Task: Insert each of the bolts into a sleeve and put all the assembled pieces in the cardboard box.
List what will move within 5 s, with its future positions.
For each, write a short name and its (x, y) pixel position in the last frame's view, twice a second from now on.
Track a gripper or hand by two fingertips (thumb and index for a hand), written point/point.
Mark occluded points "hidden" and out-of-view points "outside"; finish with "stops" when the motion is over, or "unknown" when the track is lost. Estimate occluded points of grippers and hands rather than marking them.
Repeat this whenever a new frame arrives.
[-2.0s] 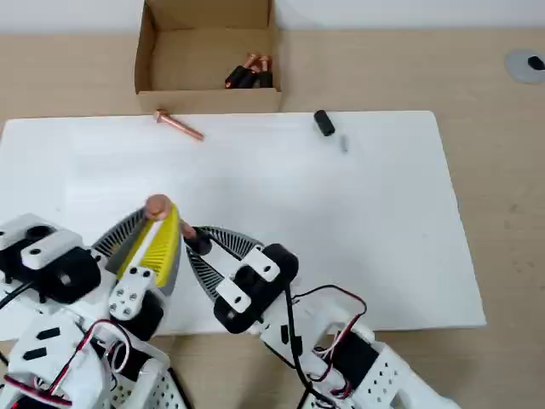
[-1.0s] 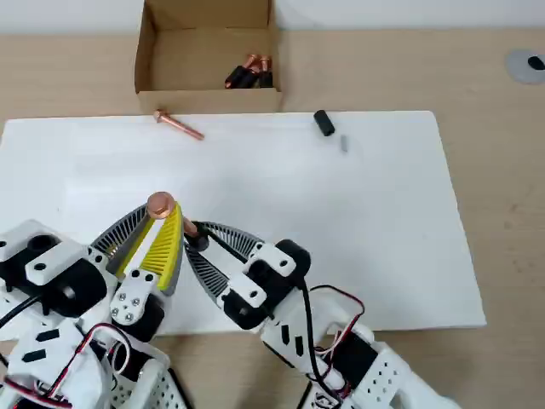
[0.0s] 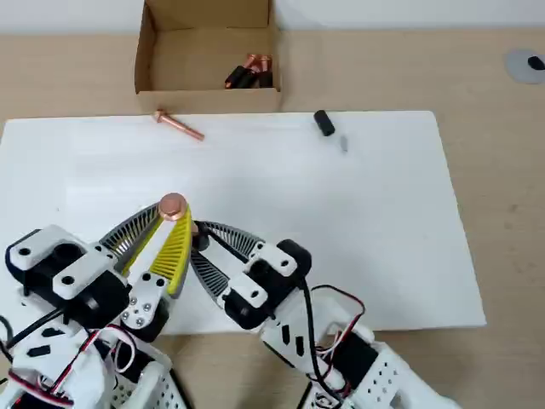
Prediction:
copper bolt: (183, 219) (184, 214) (186, 218) (189, 224) (193, 225) (201, 225) (208, 225) (238, 193) (208, 96) hidden hidden
black sleeve: (198, 237) (198, 237) (198, 237) (199, 237) (202, 237) (207, 235) (212, 233) (241, 198) (210, 103) hidden hidden
left gripper: (164, 201)/(187, 204) (166, 195)/(189, 199) (168, 200)/(191, 205) (170, 206)/(193, 211) (160, 205)/(188, 212) (143, 203)/(179, 211) (125, 202)/(170, 210) (92, 206)/(113, 208) (93, 224)/(99, 226) (96, 223)/(101, 225) (91, 224)/(97, 225)
right gripper: (188, 243)/(201, 222) (188, 243)/(201, 222) (189, 243)/(201, 222) (190, 243)/(202, 222) (192, 240)/(206, 220) (196, 236)/(212, 216) (200, 233)/(218, 213) (226, 199)/(247, 179) (192, 103)/(224, 83) (187, 15)/(213, 3) (204, 30)/(228, 19)

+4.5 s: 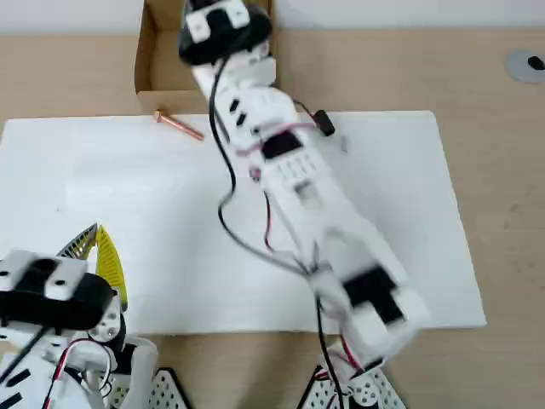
left gripper: (96, 223)/(101, 225) (91, 224)/(97, 225) (87, 224)/(92, 225) (82, 224)/(87, 225) (89, 209)/(97, 208) (96, 193)/(107, 192) (103, 187)/(115, 188) (109, 194)/(118, 205) (129, 155)/(141, 164) (146, 123)/(159, 131) (150, 116)/(156, 132)
right gripper: (187, 15)/(213, 3) (204, 30)/(228, 19) (220, 44)/(242, 36) (237, 58)/(257, 53) (270, 47)/(290, 43) (304, 36)/(323, 34) (325, 55)/(345, 52) (327, 119)/(350, 112) (327, 134)/(350, 126) (326, 145)/(351, 136) (325, 143)/(350, 135)

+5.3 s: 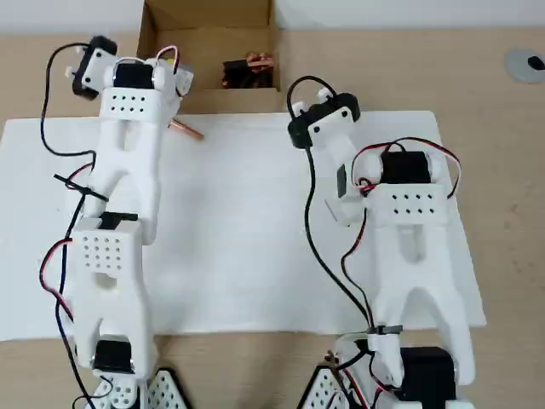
copper bolt: (178, 125) (178, 125) (178, 125) (180, 125) (182, 123) (184, 121) (186, 118) (180, 135) (177, 112) (170, 69) (153, 120)
black sleeve: hidden hidden hidden hidden hidden hidden hidden hidden hidden (369, 112) (391, 103)
left gripper: (153, 112)/(155, 133) (158, 114)/(152, 139) (164, 115)/(155, 143) (171, 117)/(160, 152) (173, 117)/(163, 152) (175, 116)/(166, 148) (176, 115)/(169, 145) (180, 130)/(176, 148) (176, 104)/(173, 116) (164, 59)/(160, 70) (144, 109)/(149, 111)
right gripper: (324, 142)/(349, 134) (324, 138)/(348, 130) (322, 136)/(347, 128) (322, 136)/(347, 128) (322, 136)/(347, 127) (322, 135)/(347, 127) (322, 135)/(347, 126) (322, 135)/(347, 126) (322, 135)/(347, 126) (322, 135)/(347, 126) (331, 125)/(356, 117)

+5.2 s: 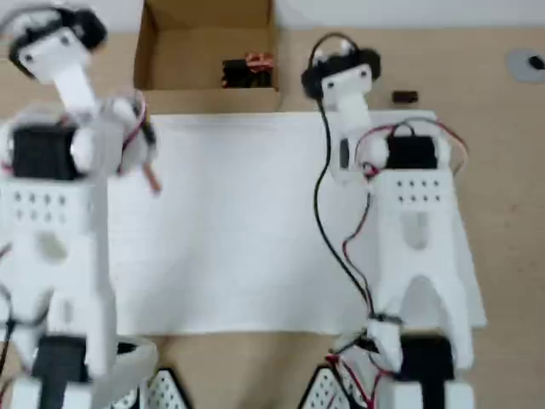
copper bolt: (145, 164) (129, 228) (130, 245) (125, 235) (119, 224) (123, 229) (133, 245) stops
black sleeve: (405, 97) (406, 64) (404, 45) (404, 48) (404, 52) (406, 65) (408, 85) (410, 102) (410, 108) stops
left gripper: (135, 153)/(145, 149) (122, 213)/(133, 211) (124, 232)/(135, 230) (117, 222)/(130, 220) (109, 212)/(124, 209) (114, 219)/(129, 216) (125, 237)/(140, 233) (128, 240)/(142, 237) stops
right gripper: (337, 118)/(362, 112) (356, 95)/(379, 90) (342, 104)/(365, 98) (333, 162)/(356, 156) (323, 220)/(347, 213) (319, 243)/(343, 236) stops

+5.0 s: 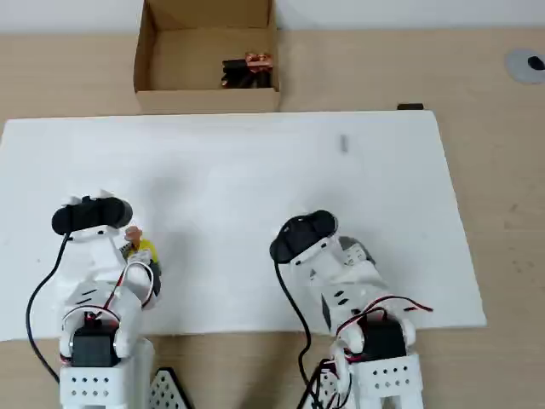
copper bolt: (136, 248) (137, 249) (140, 255) (141, 259) stops
black sleeve: (410, 108) (410, 108) hidden hidden hidden (317, 179) (317, 179) (317, 179) (317, 179) (317, 179) hidden
left gripper: (129, 241)/(143, 238) (129, 243)/(144, 239) (132, 249)/(145, 246) (134, 254)/(146, 251) stops
right gripper: (319, 243)/(342, 236) (319, 243)/(342, 236) (319, 243)/(342, 236) (319, 243)/(342, 236) (319, 243)/(342, 236) (319, 243)/(342, 236) (319, 243)/(342, 236) (319, 243)/(342, 236) (317, 246)/(340, 237) (338, 229)/(371, 209) (327, 183)/(358, 158)
hand on the right: outside (462, 185)/(467, 158) (422, 149)/(426, 128) (392, 122)/(396, 106) outside outside outside outside outside outside outside

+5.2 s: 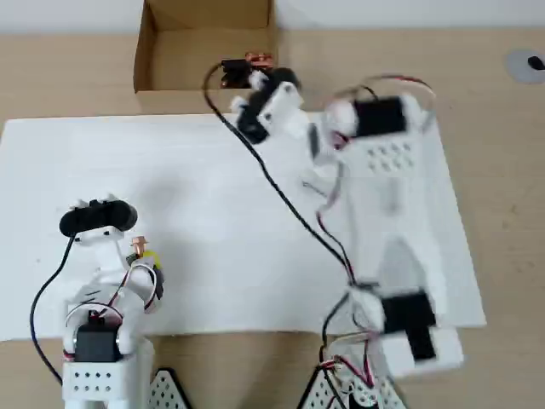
copper bolt: (141, 259) (141, 259) (141, 259) (141, 259) (141, 259) (141, 259) (141, 259) (108, 194) (49, 227) (60, 234) (100, 195)
black sleeve: hidden hidden hidden hidden hidden (315, 184) (313, 176) hidden hidden (230, 206) (178, 251)
left gripper: (134, 254)/(146, 251) (134, 254)/(146, 251) (134, 254)/(146, 251) (134, 254)/(146, 251) (134, 254)/(146, 251) (134, 254)/(146, 251) (134, 254)/(146, 251) (99, 187)/(112, 182) (29, 217)/(48, 212) (34, 225)/(54, 219) (80, 186)/(96, 180)
right gripper: (313, 158)/(339, 133) (312, 187)/(327, 154) (313, 200)/(320, 164) (315, 192)/(322, 163) (317, 191)/(322, 168) (316, 191)/(319, 176) (313, 183)/(317, 169) (325, 107)/(339, 91) (287, 208)/(305, 190) (223, 214)/(239, 197) (170, 261)/(186, 239)

